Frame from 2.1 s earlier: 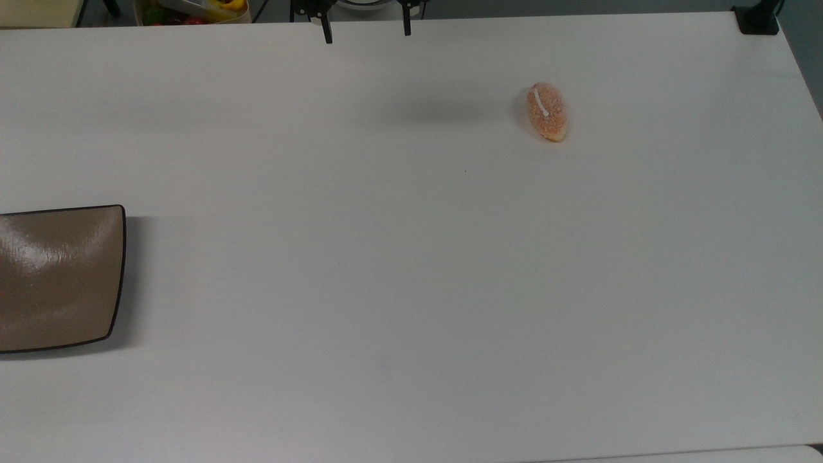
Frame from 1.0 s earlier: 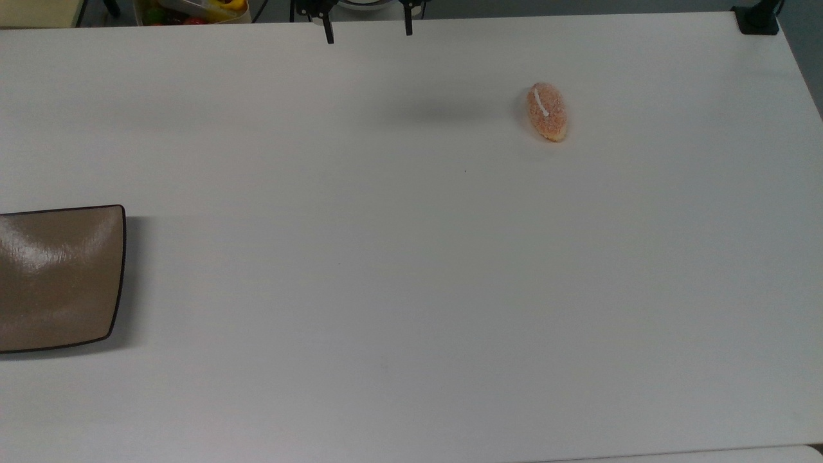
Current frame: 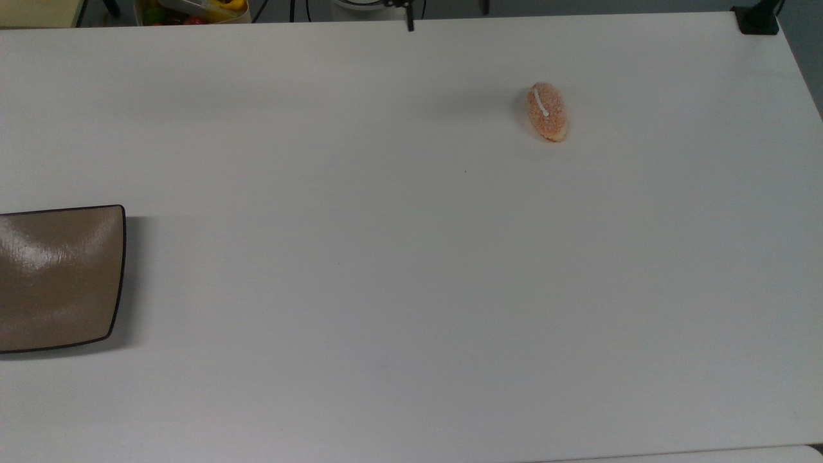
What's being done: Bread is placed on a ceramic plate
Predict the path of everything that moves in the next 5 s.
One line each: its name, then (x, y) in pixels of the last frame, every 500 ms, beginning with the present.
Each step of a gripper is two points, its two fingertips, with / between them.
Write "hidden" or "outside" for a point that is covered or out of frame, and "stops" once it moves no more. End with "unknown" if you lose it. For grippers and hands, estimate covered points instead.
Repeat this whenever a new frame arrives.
sugared bread roll: (548, 112) (548, 112) (548, 112) (548, 112) (548, 112) (548, 112) (549, 112) (550, 111) (549, 108) (508, 98) (401, 92)
gripper: (418, 24)/(486, 10) (490, 11)/outside (515, 28)/(568, 8) (525, 59)/(573, 37) (530, 80)/(575, 61) (526, 98)/(571, 80) (524, 111)/(565, 94) (534, 110)/(552, 102) (537, 106)/(546, 103) (504, 91)/(515, 89) (389, 85)/(402, 83)

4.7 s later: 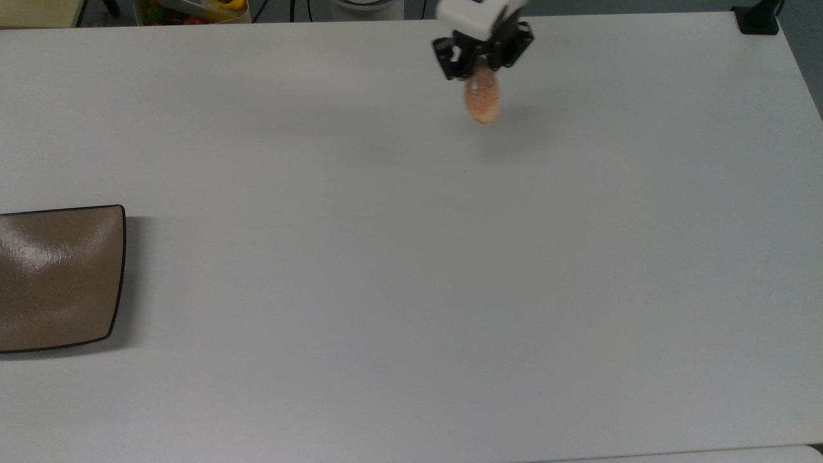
sugared bread roll: (481, 93) (346, 91) (229, 96) (147, 165) (78, 222) (40, 262) (38, 281) (41, 287) stops
gripper: (463, 86)/(475, 83) (336, 85)/(349, 83) (224, 91)/(238, 88) (147, 164)/(163, 162) (65, 220)/(80, 221) (34, 271)/(49, 271) (32, 280)/(54, 281) (18, 277)/(80, 278) outside/(73, 266) (34, 176)/(113, 184) (159, 36)/(231, 47)

